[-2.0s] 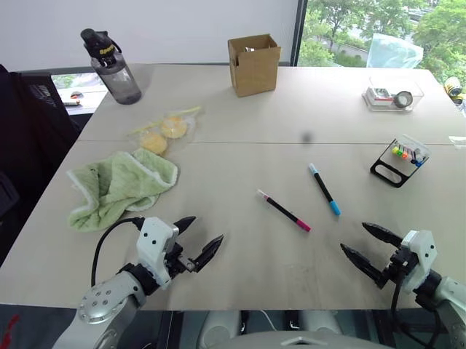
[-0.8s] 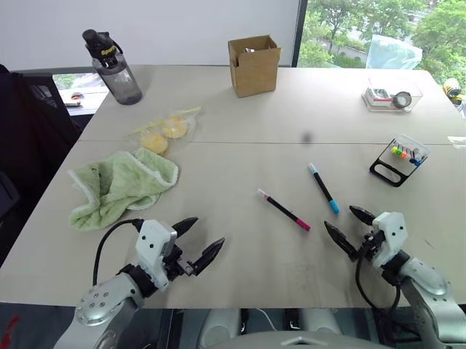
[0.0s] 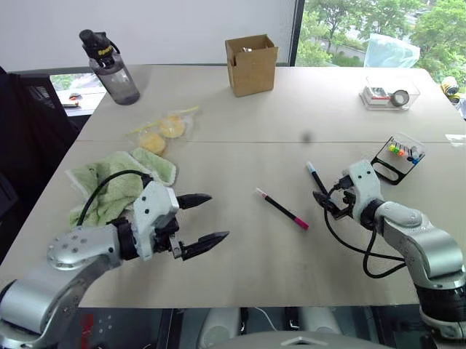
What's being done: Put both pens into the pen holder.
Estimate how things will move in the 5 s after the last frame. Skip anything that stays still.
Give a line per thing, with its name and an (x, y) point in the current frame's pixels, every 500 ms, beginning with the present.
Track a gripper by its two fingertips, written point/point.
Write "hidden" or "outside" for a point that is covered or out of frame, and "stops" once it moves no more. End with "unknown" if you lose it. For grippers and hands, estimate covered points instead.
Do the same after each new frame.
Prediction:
black pen with blue ends: (324, 189) (316, 188) (285, 164) (277, 167) (276, 167) (277, 168) (278, 175) (281, 188) (288, 191) (291, 193) (364, 134)
left gripper: (212, 197)/(229, 233) (216, 188)/(234, 222) (228, 150)/(244, 149) (251, 152)/(258, 151) (255, 152)/(261, 154) (254, 151)/(263, 158) (270, 159)/(279, 166) (285, 169)/(289, 175) (299, 175)/(301, 181) (298, 164)/(305, 184) (269, 140)/(284, 160)
right gripper: (313, 192)/(336, 185) (320, 196)/(325, 192) (291, 180)/(295, 174) (284, 187)/(289, 180) (283, 189)/(287, 182) (281, 189)/(286, 182) (279, 195)/(285, 185) (276, 206)/(285, 190) (272, 203)/(277, 192) (276, 200)/(281, 194) (350, 135)/(358, 129)

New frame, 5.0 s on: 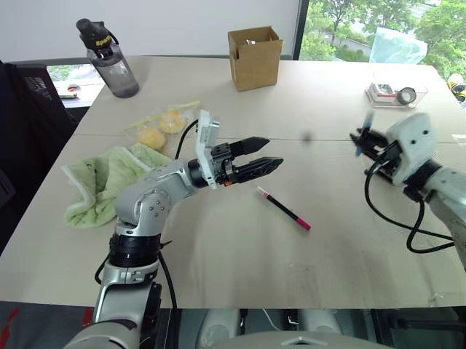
black pen with blue ends: (364, 134) (395, 143) (401, 141) (405, 140) (403, 144) stops
black pen with pink ends: (283, 209) (283, 209) (283, 209) (283, 209) (283, 209) (283, 209) (283, 209) (283, 209) (284, 208) (290, 201) (307, 186)
left gripper: (269, 140)/(284, 160) (284, 142)/(304, 172) (294, 144)/(312, 176) (295, 148)/(312, 181) (269, 166)/(285, 195) (239, 192)/(255, 217) (242, 192)/(254, 217) (267, 177)/(267, 206) (276, 192)/(270, 211) (277, 198)/(276, 203) (290, 190)/(291, 196)
right gripper: (350, 135)/(358, 129) (384, 132)/(392, 127) (392, 129)/(402, 124) (392, 133)/(403, 127) (358, 155)/(378, 141) (320, 190)/(343, 168) (308, 223)/(325, 197) (318, 231)/(337, 208) (322, 230)/(345, 210) (321, 209)/(343, 192) (321, 164)/(333, 157)

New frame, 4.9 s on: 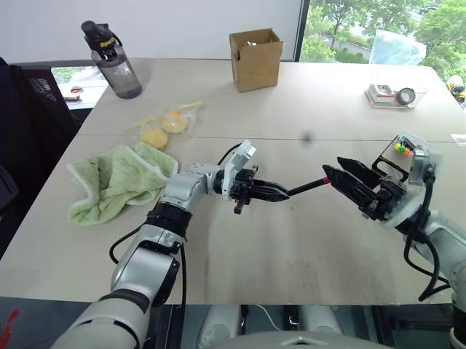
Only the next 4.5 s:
black pen with pink ends: (304, 188) (320, 177) (316, 178) (327, 170) (359, 158) (385, 153) (411, 149) (412, 149) (409, 150) (407, 151)
left gripper: (288, 191)/(290, 197) (296, 187)/(298, 193) (298, 182)/(300, 191) (289, 166)/(291, 177) (282, 158)/(286, 170) (304, 152)/(310, 165) (326, 147)/(334, 160) (330, 144)/(338, 158) (281, 157)/(289, 168) (219, 174)/(228, 181)
right gripper: (323, 165)/(337, 157) (314, 161)/(318, 159) (310, 162)/(315, 160) (324, 153)/(328, 152) (356, 140)/(362, 139) (380, 134)/(389, 132) (404, 129)/(415, 126) (406, 129)/(420, 126) (376, 162)/(397, 153) (341, 204)/(369, 188)

